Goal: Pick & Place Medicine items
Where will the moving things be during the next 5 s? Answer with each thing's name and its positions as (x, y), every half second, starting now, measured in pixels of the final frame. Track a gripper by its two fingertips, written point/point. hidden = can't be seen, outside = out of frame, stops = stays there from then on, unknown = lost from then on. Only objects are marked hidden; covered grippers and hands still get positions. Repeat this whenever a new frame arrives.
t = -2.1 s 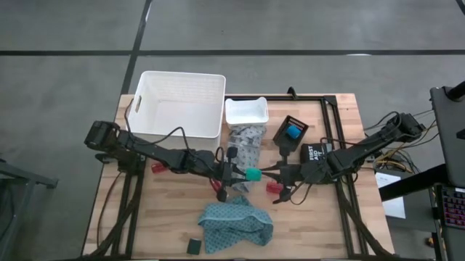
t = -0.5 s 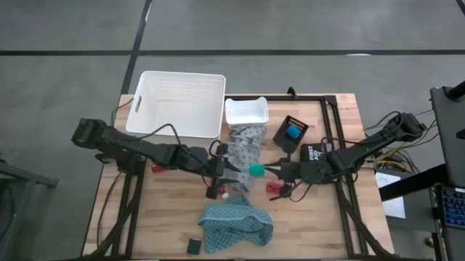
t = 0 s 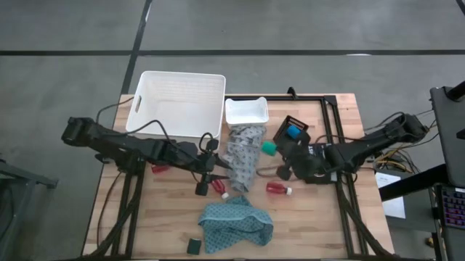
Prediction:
teal bandage roll: (269, 148) (278, 128) (283, 128) (287, 130) (288, 131) (289, 133) stops
robot's right gripper: (276, 148)/(276, 148) (285, 130)/(285, 130) (290, 129)/(290, 129) (294, 132)/(294, 132) (295, 131)/(296, 131) (296, 136)/(296, 136) stops

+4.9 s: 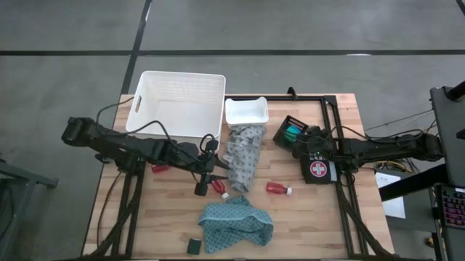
robot's left gripper: (230, 170)/(229, 178) (230, 170)/(229, 178) (230, 170)/(229, 178) (230, 170)/(229, 178) (230, 170)/(229, 178) (230, 170)/(229, 178) (230, 170)/(229, 178) (230, 170)/(228, 178) (224, 164)/(225, 172) (218, 179)/(219, 186) (208, 200)/(210, 206)
robot's right gripper: (297, 137)/(298, 136) (295, 138)/(299, 136) (293, 135)/(297, 133) (288, 134)/(292, 132) (277, 149)/(279, 143) (277, 153)/(278, 146) stops

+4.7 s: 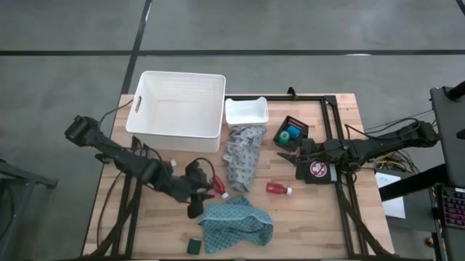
robot's left gripper: (213, 189)/(215, 196) (205, 208)/(207, 215) (203, 223)/(206, 229) (196, 234)/(201, 241) (187, 235)/(193, 244) (193, 237)/(193, 250) (195, 245)/(196, 258) (197, 245)/(198, 258) (194, 250)/outside (194, 259)/outside outside

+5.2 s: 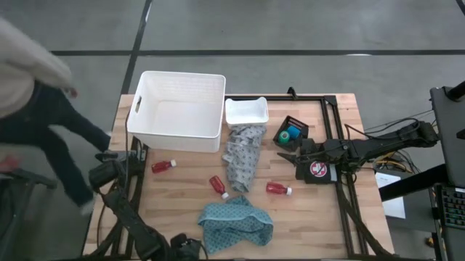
dark green bandage roll: hidden hidden (191, 238) (191, 237) (191, 237) (191, 238) (191, 238) (191, 239) (192, 241) (201, 224) (223, 175)
robot's left gripper: outside (183, 239)/(185, 251) (182, 236)/(184, 248) (190, 233)/(191, 246) (190, 231)/(191, 244) (191, 232)/(192, 245) (191, 233)/(192, 244) (191, 234)/(192, 243) (192, 238)/(192, 248) (201, 217)/(202, 228) (222, 170)/(224, 179)

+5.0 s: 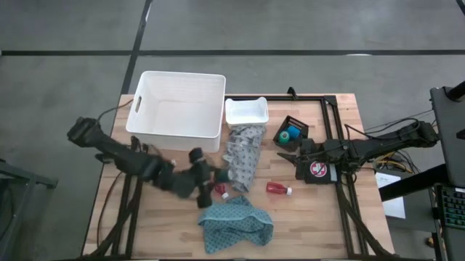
dark green bandage roll: (223, 175) (237, 161) (245, 156) (252, 151) (260, 144) stops
robot's left gripper: (222, 170)/(224, 179) (237, 154)/(239, 163) (242, 149)/(244, 158) (253, 146)/(254, 155) (261, 139)/(261, 147) stops
robot's right gripper: (277, 153)/(278, 146) (277, 153)/(278, 146) (277, 153)/(278, 146) (277, 154)/(278, 146) (277, 154)/(278, 146) (277, 154)/(278, 146) (277, 154)/(278, 146) (277, 153)/(278, 145) (274, 155)/(275, 148) (269, 155)/(270, 149) (266, 156)/(267, 150)

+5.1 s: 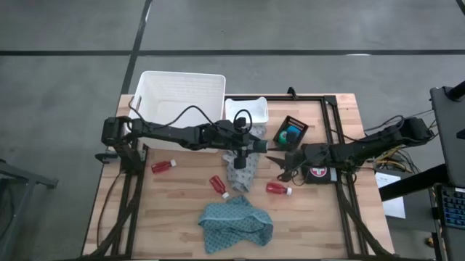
dark green bandage roll: (260, 146) (261, 146) (261, 146) (262, 146) (262, 145) (262, 144) (271, 141) (279, 138) (284, 138) (283, 144) (286, 145)
robot's left gripper: (260, 140)/(260, 150) (260, 140)/(260, 150) (260, 140)/(260, 150) (260, 140)/(260, 150) (261, 140)/(261, 150) (261, 137)/(262, 151) (261, 135)/(263, 152) (246, 127)/(248, 145) (231, 106)/(238, 123) (235, 116)/(238, 134) (235, 108)/(239, 125)
robot's right gripper: (265, 156)/(266, 151) (264, 152)/(265, 148) (265, 151)/(265, 150) (265, 151)/(265, 151) (265, 151)/(265, 150) (265, 151)/(265, 150) (267, 145)/(267, 145) (280, 142)/(280, 142) (290, 142)/(290, 142) stops

